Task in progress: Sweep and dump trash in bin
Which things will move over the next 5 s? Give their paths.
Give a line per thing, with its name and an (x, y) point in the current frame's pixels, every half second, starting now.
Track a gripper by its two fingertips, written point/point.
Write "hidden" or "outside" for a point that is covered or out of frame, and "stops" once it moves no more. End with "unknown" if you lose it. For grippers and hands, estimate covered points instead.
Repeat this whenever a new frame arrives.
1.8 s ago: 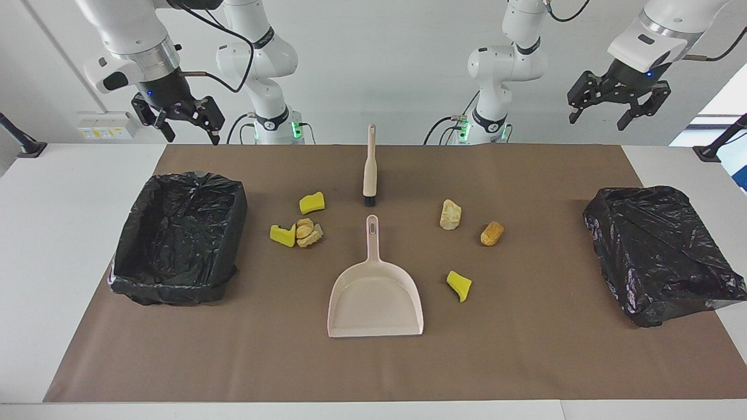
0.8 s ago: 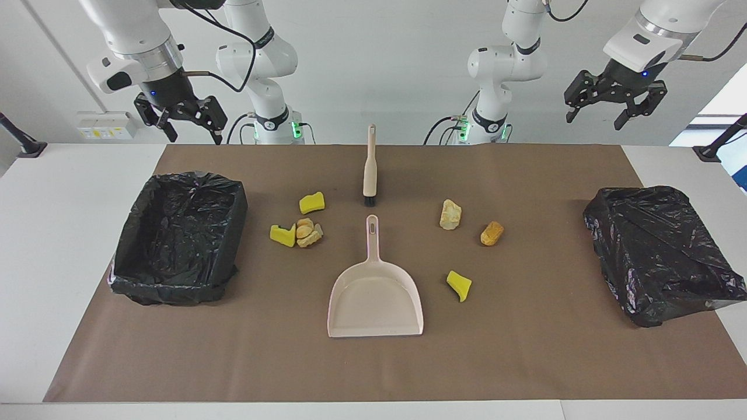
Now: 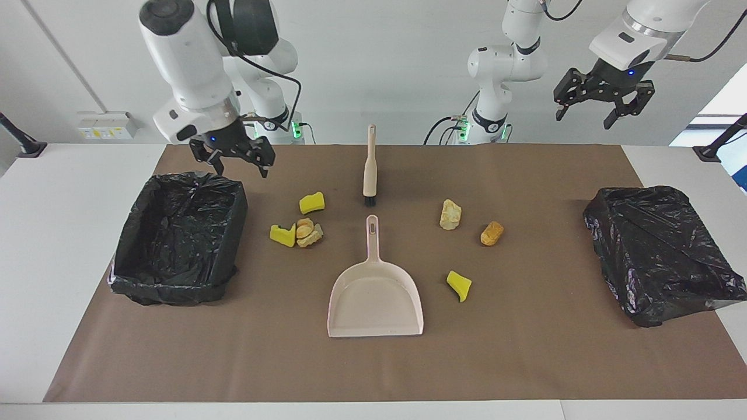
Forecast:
pink dustpan: (375, 293) (375, 293) (375, 293) (375, 293) (374, 293) (374, 296) (367, 298) (346, 285) (349, 264) stops
robot's left gripper: (560, 117)/(605, 124) (498, 118)/(540, 128) (433, 130)/(468, 138) (419, 127)/(450, 137) (397, 131)/(425, 141) (369, 136)/(396, 143) (362, 141)/(388, 147) (362, 145)/(385, 150) (362, 144)/(380, 148) (371, 144)/(378, 146) (381, 142)/(388, 143)
robot's right gripper: (228, 176)/(268, 179) (295, 227)/(332, 229) (344, 237)/(378, 239) (354, 239)/(387, 240) (359, 239)/(383, 239) (367, 244)/(378, 243) (324, 236)/(336, 232) (292, 234)/(302, 226) stops

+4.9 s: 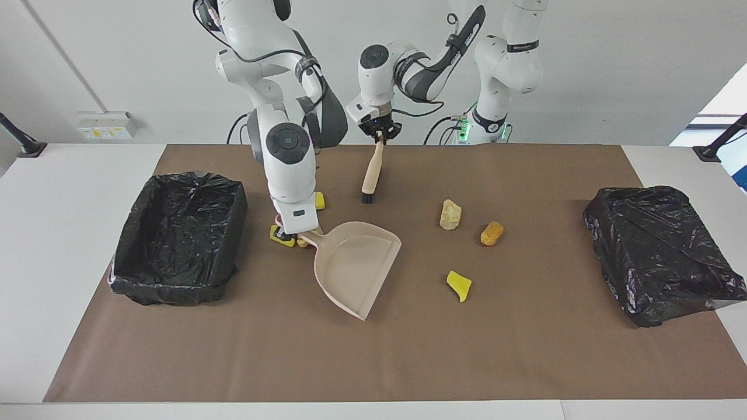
pink dustpan: (351, 262) (352, 260) (364, 248) (379, 232) (384, 226) stops
hand brush with black bristles: (372, 170) (411, 190) (475, 217) (524, 233) (522, 225) (490, 207) (463, 206) (435, 204) (418, 208) (418, 216) (436, 236)
pale beige food chunk: (451, 215) (451, 215) (451, 215) (451, 215) (451, 215) (449, 214) (440, 212) (415, 214) (399, 216) stops
orange-brown nugget: (491, 233) (491, 233) (491, 233) (491, 233) (488, 233) (479, 232) (455, 230) (428, 234) (408, 238) (402, 241) (400, 241)
robot's left gripper: (379, 142)/(386, 143) (409, 157)/(417, 158) (471, 184)/(481, 184) (532, 199)/(542, 199) (523, 190)/(531, 191) (479, 173)/(488, 172) (450, 173)/(458, 172) (424, 171)/(432, 171) (406, 170)/(414, 170) (433, 195)/(442, 196) (490, 235)/(499, 239)
robot's right gripper: (294, 236)/(300, 227) (292, 238)/(298, 229) (308, 238)/(311, 228) (323, 230)/(325, 221) (332, 219)/(334, 211) (333, 217)/(335, 208) stops

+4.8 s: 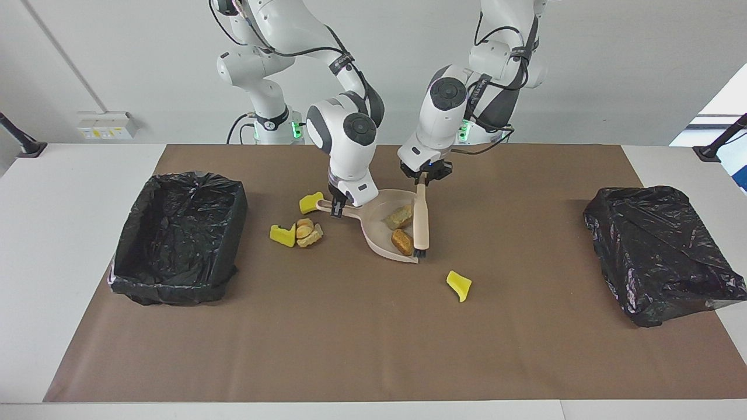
hand brush with black bristles: (420, 218) (460, 262) (471, 277) (454, 258) (422, 215) (424, 212) (455, 210) (451, 209) (426, 217) (399, 225) (388, 235)
orange-brown nugget: (402, 241) (399, 240) (398, 239) (397, 239) (377, 225) stops
yellow sponge wedge: (459, 285) (459, 285) (452, 276) (427, 270) (398, 223) (400, 226) (433, 230) (434, 226) (413, 230) (390, 236) (394, 232)
robot's left gripper: (469, 218)/(478, 221) (504, 253)/(513, 257) (491, 242)/(499, 247) (463, 207)/(470, 213) (444, 184)/(451, 189) (444, 182)/(452, 185) (463, 175)/(472, 177) (442, 174)/(450, 177) (413, 172)/(421, 175) (403, 189)/(411, 193) (394, 202)/(403, 206)

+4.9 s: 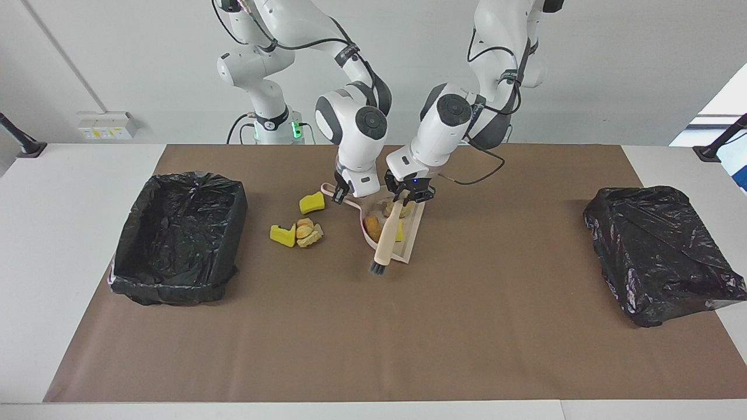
pink dustpan: (388, 217) (386, 218) (370, 216) (300, 203) (197, 199) (139, 203) (130, 210) (130, 210) (142, 204) (170, 209) (255, 244)
hand brush with black bristles: (388, 236) (394, 233) (431, 215) (428, 188) (407, 171) (396, 163) (393, 161) (393, 161) (391, 161) (389, 161) (385, 160)
pale beige food chunk: (397, 209) (396, 210) (379, 206) (315, 191) (217, 187) (163, 192) (158, 201) (179, 215) (187, 223) hidden (188, 224)
orange-brown nugget: (373, 228) (372, 229) (354, 226) (279, 214) (172, 209) (126, 215) (155, 232) (197, 241) (206, 243) stops
yellow sponge wedge: (394, 232) hidden (373, 231) (303, 217) (199, 213) (151, 217) (171, 231) (185, 241) (177, 245) hidden (175, 246)
robot's left gripper: (395, 201)/(403, 205) (400, 198)/(408, 201) (430, 175)/(439, 176) (421, 154)/(429, 153) (394, 139)/(401, 138) (385, 134)/(393, 134) (384, 133)/(392, 133) (384, 134)/(391, 134) (381, 133)/(388, 132) (376, 134)/(393, 133) (379, 146)/(406, 147)
robot's right gripper: (338, 202)/(342, 193) (337, 202)/(341, 194) (315, 200)/(319, 191) (244, 183)/(251, 173) (121, 171)/(130, 162) (53, 172)/(62, 163) (49, 190)/(55, 179) (49, 188)/(55, 177) (51, 148)/(62, 140) (145, 163)/(160, 159) (240, 184)/(253, 182)

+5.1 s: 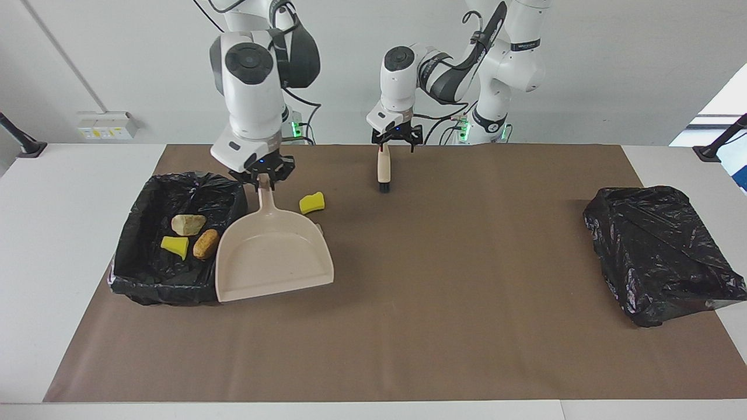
pink dustpan: (273, 251) (310, 268) (365, 280) (396, 286) (402, 294) stops
robot's left gripper: (381, 150)/(409, 151) (413, 168)/(444, 171) (467, 162)/(504, 167) (521, 138)/(564, 143) (530, 131)/(574, 136) (535, 131)/(579, 136) (551, 132)/(595, 136) (551, 131)/(595, 135) (549, 130)/(593, 134) (503, 161)/(546, 169) (420, 205)/(457, 215)
robot's right gripper: (256, 188)/(269, 187) (326, 215)/(338, 216) (372, 225)/(383, 225) (387, 231)/(398, 231) (389, 237)/(411, 236) (372, 216)/(406, 215) (363, 154)/(396, 153) (364, 128)/(393, 129) (373, 131)/(399, 131) (373, 132)/(397, 132) (382, 134)/(389, 134)

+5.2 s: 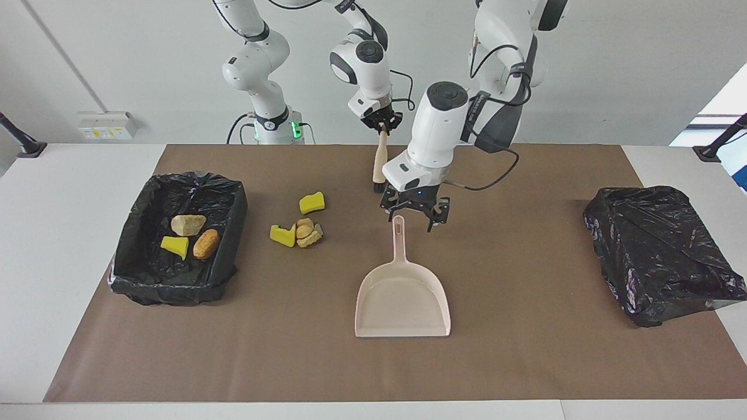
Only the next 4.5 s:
pink dustpan: (402, 294) (402, 294) (400, 294) (386, 293) (400, 273) (419, 238) (424, 221) (427, 213) stops
hand brush with black bristles: (381, 160) (349, 160) (299, 181) (261, 206) (280, 209) (309, 208) (304, 204) (290, 205) (337, 207) (378, 197)
rounded yellow sponge piece: (312, 203) (312, 203) (312, 203) (312, 203) (316, 201) (326, 199) (330, 197) (330, 197) (343, 193) (354, 190)
notched yellow sponge piece: (282, 236) (282, 236) (282, 236) (282, 236) (299, 235) (326, 232) (332, 229) (330, 229) (360, 228) (398, 225)
knobbly tan ginger-like lump: (308, 233) (308, 233) (308, 233) (308, 233) (321, 233) (344, 232) (355, 232) (355, 232) (376, 238) (391, 243)
robot's left gripper: (391, 223)/(426, 232) (384, 244)/(418, 252) (384, 248)/(412, 255) (393, 251)/(405, 254) (422, 224)/(432, 230) (447, 199)/(454, 207) (459, 189)/(464, 197) stops
robot's right gripper: (381, 133)/(388, 134) (348, 128)/(356, 128) (293, 148)/(302, 149) (253, 172)/(262, 173) (274, 179)/(283, 179) (309, 174)/(317, 174) (274, 160)/(282, 161) (284, 172)/(293, 172) (325, 177)/(333, 176) (370, 165)/(377, 163)

